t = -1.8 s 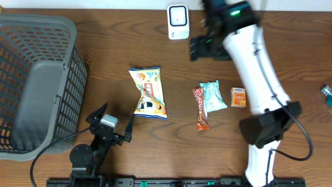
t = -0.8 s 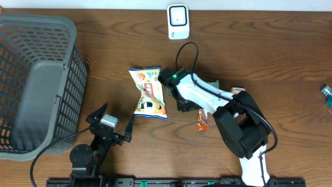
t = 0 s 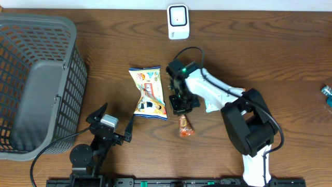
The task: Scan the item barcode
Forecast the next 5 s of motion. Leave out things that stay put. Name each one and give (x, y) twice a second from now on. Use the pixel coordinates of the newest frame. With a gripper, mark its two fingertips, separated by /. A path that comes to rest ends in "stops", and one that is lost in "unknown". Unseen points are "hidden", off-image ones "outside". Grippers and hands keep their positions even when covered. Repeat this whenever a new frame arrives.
red candy bar: (183, 115) (173, 114) (165, 111) (158, 107) (166, 101) (173, 98) (177, 103) (182, 107) (186, 111) (183, 89) (195, 61)
robot's right gripper: (179, 115)/(179, 115) (167, 112)/(167, 112) (166, 104)/(166, 104) (157, 111)/(157, 111) (164, 101)/(164, 101) (178, 105)/(178, 105) (185, 102)/(185, 102) (184, 104)/(184, 104) (181, 110)/(181, 110) (179, 89)/(179, 89) (191, 58)/(191, 58)

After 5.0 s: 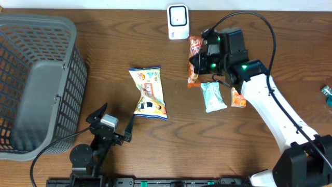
red candy bar: (195, 61) (185, 39) (179, 36) (184, 37) (224, 39) (291, 58) (312, 84) (310, 88) stops
robot's right gripper: (191, 58)/(191, 58) (184, 38)/(184, 38) (176, 32)/(176, 32) (175, 35)/(175, 35) (227, 30)/(227, 30) (299, 51)/(299, 51) (320, 81)/outside (316, 39)/outside (238, 37)/(266, 49) (220, 85)/(223, 86) (221, 105)/(221, 105)

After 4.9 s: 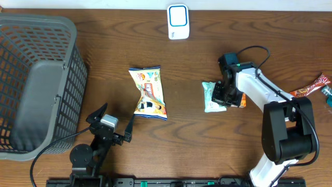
light teal packet: (214, 97) (203, 96) (197, 95) (197, 95) (198, 95) (198, 93) (201, 95) (201, 97) (202, 110) (204, 107) (204, 88)
robot's right gripper: (221, 104)/(221, 104) (197, 106)/(197, 106) (186, 101)/(191, 102) (192, 88)/(214, 96) (201, 94)/(215, 103) (204, 91)/(212, 98) (207, 93)/(207, 93) (210, 89)/(210, 89) (211, 108)/(211, 108) (213, 106)/(213, 106) (212, 83)/(212, 83)

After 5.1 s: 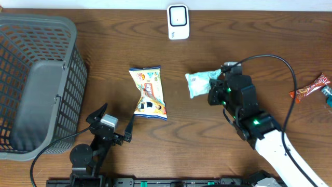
light teal packet: (204, 83) (212, 54) (201, 23) (180, 9) (176, 14) (177, 17) hidden hidden (303, 64) (302, 64) hidden
robot's right gripper: (212, 79)/(213, 79) (219, 52)/(220, 52) (207, 21)/(207, 21) (188, 5)/(188, 5) (173, 12)/(173, 12) (178, 18)/(178, 18) outside (314, 42)/(314, 42) (309, 54)/(323, 59) (304, 12)/outside (228, 41)/(255, 44)

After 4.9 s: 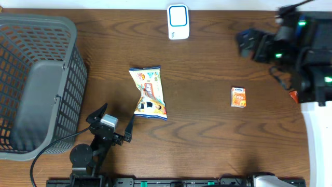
small orange pack: (238, 97) (238, 97) (238, 97) (238, 97) (238, 97) hidden hidden (227, 85) (227, 85) (227, 85) (225, 86)
robot's right gripper: (236, 36)/(263, 41) (222, 76)/(244, 85) (248, 91)/(248, 91) (253, 103)/(253, 103) (244, 109)/(244, 109) (208, 87)/(208, 87) (221, 76)/(229, 83) (243, 81)/(249, 88) (238, 79)/(244, 86) (232, 80)/(237, 86) (229, 81)/(231, 85)

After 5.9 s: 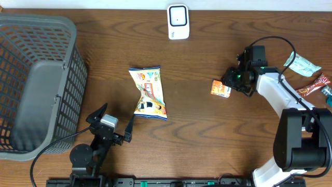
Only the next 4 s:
small orange pack: (221, 89) (220, 90) (220, 90) (220, 90) (220, 90) (220, 90) (220, 90) (217, 90) (215, 98)
robot's right gripper: (222, 79)/(230, 83) (223, 85)/(228, 87) (224, 78)/(231, 81) (226, 79)/(246, 89) (229, 79)/(251, 90) (227, 87)/(244, 94) (223, 86)/(238, 91) (224, 86)/(224, 86) (223, 95)/(223, 95)

